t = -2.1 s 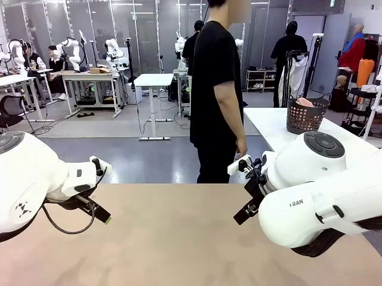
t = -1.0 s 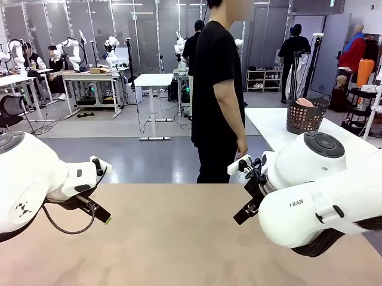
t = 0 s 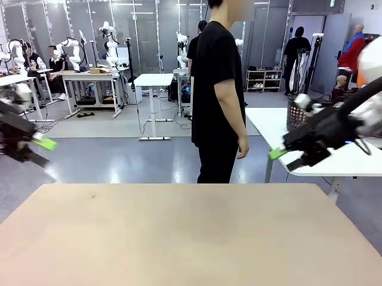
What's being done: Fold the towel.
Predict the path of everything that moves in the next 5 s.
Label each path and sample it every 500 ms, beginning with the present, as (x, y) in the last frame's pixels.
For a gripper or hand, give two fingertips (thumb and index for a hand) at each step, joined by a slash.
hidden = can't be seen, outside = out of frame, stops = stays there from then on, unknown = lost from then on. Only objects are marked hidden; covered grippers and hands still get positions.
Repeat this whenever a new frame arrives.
black perforated basket: (306, 115) (306, 115) (306, 115) (306, 115) (306, 115) (306, 115) (306, 115) (297, 117) (267, 124) (244, 138) (252, 159)
pink towel: (305, 113) (305, 113) (305, 113) (305, 113) (305, 113) (305, 113) (305, 113) (297, 114) (268, 121) (245, 139) (252, 160)
hand on the left: (245, 153)/(238, 159) (245, 153)/(238, 158) (245, 151)/(237, 156) (247, 145)/(240, 150) (254, 131)/(247, 138) (281, 114)/(276, 121) (310, 108)/(310, 117) (291, 107)/(292, 120) (245, 115)/(247, 127) (215, 122)/(217, 138) (222, 133)/(220, 152)
hand on the right: outside outside outside outside outside outside outside outside (244, 104)/(248, 109) (239, 111)/(248, 114) (244, 128)/(255, 132)
robot's left gripper: (54, 151)/(49, 165) outside outside outside stops
robot's right gripper: (287, 170)/(271, 159) (357, 168)/(360, 141) outside stops

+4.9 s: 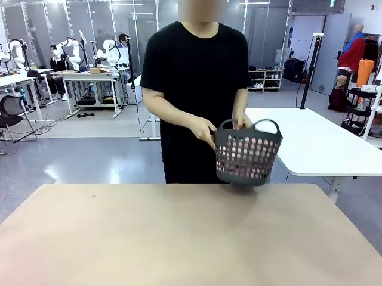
black perforated basket: (247, 155) (270, 175) (273, 178) (273, 178) (273, 178) (273, 178) (275, 179) (285, 181) stops
pink towel: (247, 157) (272, 173) (275, 176) (234, 145) (194, 114) (161, 106) (160, 180) (179, 210) (183, 215) (193, 195) (185, 192)
hand on the left: (216, 129)/(215, 149) (244, 145)/(238, 166) (279, 153)/(270, 165) (223, 117)/(214, 122) (167, 80)/(158, 79) (129, 66)/(120, 63) (161, 134)/(154, 142) (186, 175)/(181, 182) (181, 179)/(175, 185) (204, 116)/(201, 123) (202, 125)/(196, 136)
hand on the right: (239, 127)/(248, 128) (264, 135)/(280, 145) (273, 141)/(281, 147) (277, 145)/(283, 149) (280, 148)/(285, 151) (284, 151)/(287, 153) (286, 151)/(290, 153) (293, 151)/(297, 153) (298, 135)/(311, 148) (223, 118)/(213, 120) (227, 112)/(224, 116)

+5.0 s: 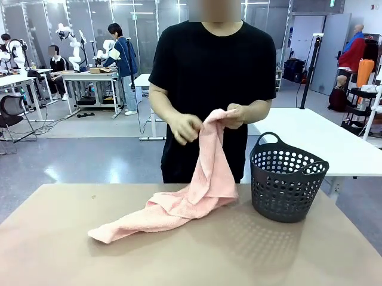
pink towel: (185, 192) (180, 178) (176, 174) (172, 170) (168, 169) (166, 174) (163, 180) (167, 177) (169, 177) stops
hand on the left: (202, 125)/(196, 136) (193, 102)/(193, 108) (166, 104)/(165, 110) (139, 106)/(137, 111) (116, 109)/(113, 114) (106, 118)/(104, 124) (95, 127)/(95, 135) (99, 122)/(97, 129) (101, 122)/(98, 129) stops
hand on the right: (227, 112)/(224, 116) (201, 101)/(205, 110) (212, 107)/(214, 116) (222, 113)/(223, 122) (231, 119)/(230, 129) (233, 128)/(231, 137) (235, 136)/(232, 146) (246, 132)/(242, 142) (251, 132)/(247, 142) (256, 133)/(252, 143) (260, 133)/(257, 144)
robot's left gripper: outside outside outside outside outside outside outside outside outside outside/(0, 110) outside/(2, 110)
robot's right gripper: outside outside outside outside outside outside outside outside (342, 84)/(348, 86) (307, 93)/(310, 104) (312, 88)/(317, 99)

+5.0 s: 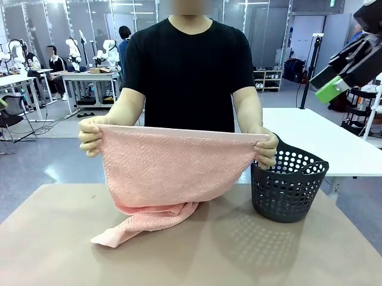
hand on the left: (103, 123)/(100, 130) (102, 122)/(99, 129) (102, 120)/(100, 127) (104, 119)/(102, 125) (103, 118)/(101, 124) (103, 118)/(101, 124) (103, 119)/(100, 125) (103, 120)/(100, 125) (102, 120)/(99, 126) (99, 134)/(96, 145) (99, 189)/(98, 198)
hand on the right: (260, 133)/(257, 144) (261, 131)/(258, 141) (261, 130)/(258, 139) (263, 127)/(260, 136) (263, 126)/(260, 134) (262, 125)/(259, 134) (261, 125)/(258, 134) (261, 125)/(257, 135) (260, 126)/(256, 135) (251, 136)/(255, 151) (223, 175)/(220, 188)
robot's left gripper: outside/(2, 110) (45, 117)/(63, 86) (85, 124)/(98, 96) (106, 130)/(117, 104) (119, 144)/(128, 119) (125, 145)/(127, 140) (123, 143)/(124, 142) (120, 139)/(120, 139) stops
robot's right gripper: (312, 88)/(317, 99) (256, 88)/(266, 112) (245, 89)/(254, 116) (242, 107)/(249, 131) (238, 129)/(243, 152) (235, 151)/(236, 157) (235, 152)/(235, 153) (234, 151)/(234, 151) stops

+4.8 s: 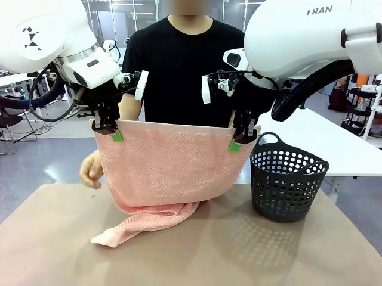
pink towel: (171, 175) (171, 175) (176, 171) (181, 167) (182, 169) (183, 172) (183, 174) (183, 173) (182, 156) (184, 160) (181, 164)
hand on the left: (97, 177)/(97, 187) (101, 207)/(100, 214) (120, 195)/(118, 203) (139, 183)/(137, 192) (152, 178)/(148, 187) (163, 175)/(158, 184) (163, 167)/(158, 176) (149, 144)/(145, 152) (148, 79)/(146, 85) (148, 95)/(151, 104) (129, 104)/(129, 112)
hand on the right: (228, 168)/(225, 181) (217, 187)/(212, 200) (208, 178)/(201, 188) (199, 169)/(189, 176) (208, 166)/(197, 172) (221, 164)/(210, 171) (227, 155)/(218, 161) (231, 131)/(227, 138) (250, 97)/(247, 104) (244, 93)/(242, 102) (245, 101)/(245, 109)

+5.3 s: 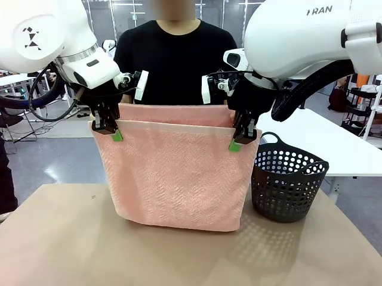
hand on the left: (115, 104)/(112, 111) (94, 116)/(87, 124) (98, 115)/(93, 123) (98, 116)/(95, 122) (102, 113)/(98, 121) (104, 111)/(100, 119) (103, 108)/(99, 116) (101, 104)/(99, 113) (102, 101)/(97, 110) stops
hand on the right: (248, 106)/(249, 114) (258, 122)/(261, 132) (258, 123)/(255, 128) (257, 122)/(255, 127) (258, 118)/(255, 124) (258, 114)/(256, 120) (259, 109)/(256, 116) (259, 104)/(257, 112) (258, 101)/(253, 108) stops
robot's left gripper: (120, 139)/(120, 139) (120, 139)/(120, 139) (120, 139)/(120, 139) (118, 144)/(122, 134) (117, 141)/(122, 129) (117, 124)/(123, 100) (120, 111)/(128, 84) (122, 113)/(129, 86) (133, 121)/(140, 97) (133, 130)/(137, 118) (134, 127)/(135, 127)
robot's right gripper: (232, 150)/(232, 151) (232, 150)/(232, 151) (232, 150)/(232, 151) (232, 146)/(233, 154) (232, 138)/(233, 151) (239, 101)/(241, 128) (237, 86)/(239, 115) (235, 88)/(237, 116) (228, 96)/(230, 121) (224, 124)/(224, 126) (226, 124)/(226, 127)

